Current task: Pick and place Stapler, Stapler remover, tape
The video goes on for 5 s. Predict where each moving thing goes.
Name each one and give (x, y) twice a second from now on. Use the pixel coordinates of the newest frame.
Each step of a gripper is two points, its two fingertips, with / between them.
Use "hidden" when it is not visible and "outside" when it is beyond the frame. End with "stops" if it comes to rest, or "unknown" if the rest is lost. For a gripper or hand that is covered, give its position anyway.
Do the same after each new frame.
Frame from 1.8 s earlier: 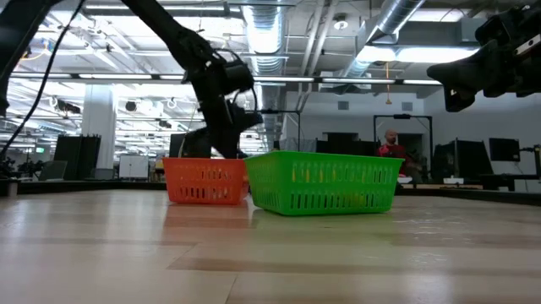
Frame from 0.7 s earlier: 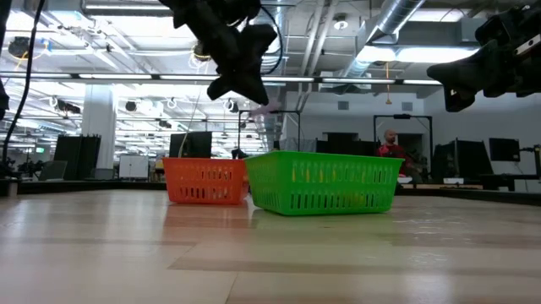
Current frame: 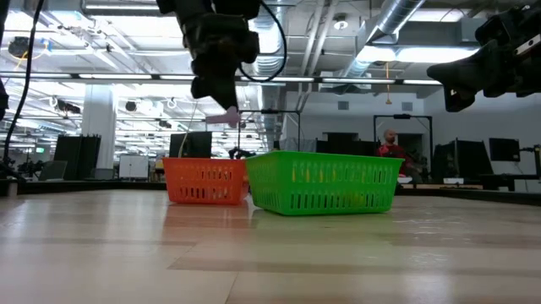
small pink stapler: (222, 118) (216, 121) (213, 191) stops
robot's left gripper: (235, 114)/(235, 114) (227, 117)/(227, 117) (225, 119)/(226, 116) (225, 123)/(230, 116) (229, 126)/(244, 119) (248, 124)/(269, 114) (258, 141)/(280, 136) (247, 164)/(268, 159) (245, 156)/(267, 148) (245, 149)/(267, 142) (242, 150)/(265, 144)

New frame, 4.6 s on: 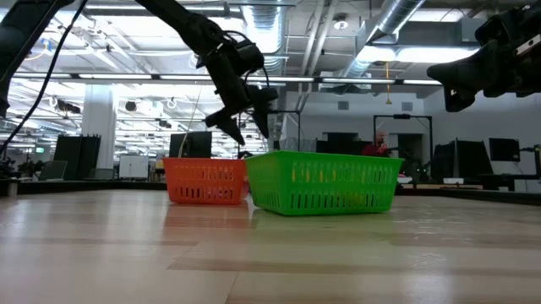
robot's left gripper: (245, 146)/(266, 139) (240, 158)/(264, 153) (249, 178)/(273, 175) (246, 183)/(270, 182) (240, 175)/(259, 173) (236, 181)/(256, 176) (241, 187)/(262, 183) (241, 190)/(258, 188) (242, 190)/(253, 189) stops

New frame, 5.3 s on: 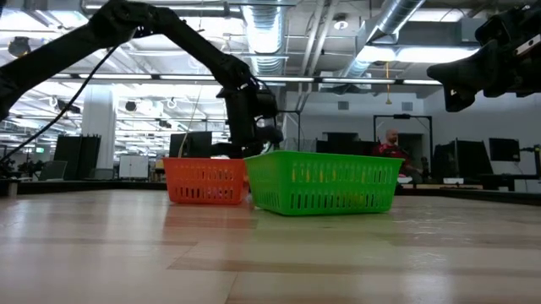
blue staple remover: hidden (252, 152) (265, 123) (284, 99) (291, 107) (298, 116) (293, 140) (303, 175) (300, 179) stops
robot's left gripper: (247, 180)/(251, 180) (251, 151)/(255, 149) (262, 124)/(266, 122) (280, 98)/(283, 95) (289, 75)/(291, 70) (305, 77)/(309, 71) (289, 138)/(294, 133) (286, 143)/(297, 131) (292, 108)/(302, 89) (255, 80)/(255, 77) (188, 94)/(188, 94)

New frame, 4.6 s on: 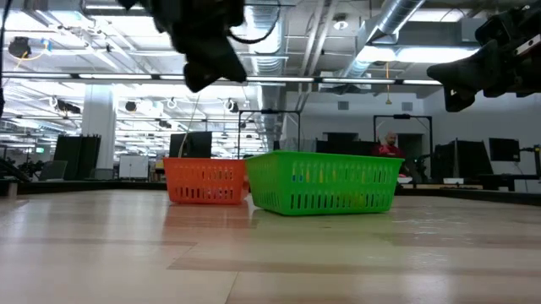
robot's left gripper: (244, 79)/(244, 77) (172, 103)/(172, 102) (137, 139)/(137, 139) (122, 142)/(122, 142) (121, 111)/(120, 111) (114, 96)/(114, 96) (122, 88)/(121, 88) (128, 62)/(128, 62) (123, 56)/(123, 56) (125, 65)/(125, 65) (126, 78)/(126, 77)

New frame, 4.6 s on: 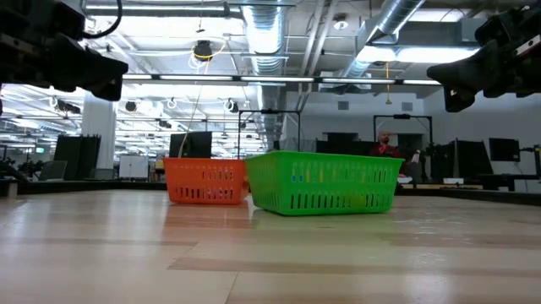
robot's left gripper: (125, 68)/(125, 68) (126, 79)/(126, 79) (127, 78)/(127, 78) (126, 65)/(126, 65) (124, 48)/(124, 48) (124, 47)/(124, 47) stops
robot's right gripper: (428, 74)/(428, 74) (428, 74)/(428, 74) (428, 74)/(428, 74) (428, 74)/(428, 74) (428, 74)/(428, 74) (428, 74)/(428, 74) (428, 74)/(428, 74) (428, 74)/(428, 74) (428, 74)/(428, 74) (428, 64)/(428, 64) (412, 27)/(412, 27)

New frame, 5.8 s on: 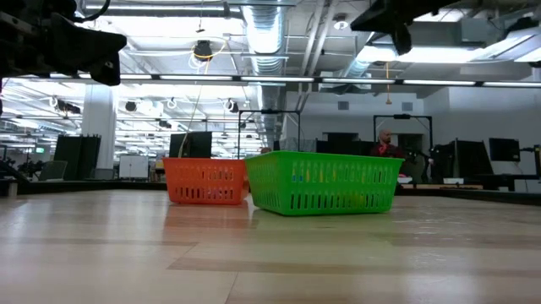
robot's right gripper: (351, 26)/(351, 26) (332, 64)/(337, 73) (323, 89)/(336, 104) (314, 88)/(328, 100) (313, 80)/(327, 91) (316, 94)/(330, 102) (314, 113)/(329, 119) (315, 121)/(330, 126) (316, 145)/(331, 147) (316, 167)/(329, 170) (320, 188)/(333, 189)

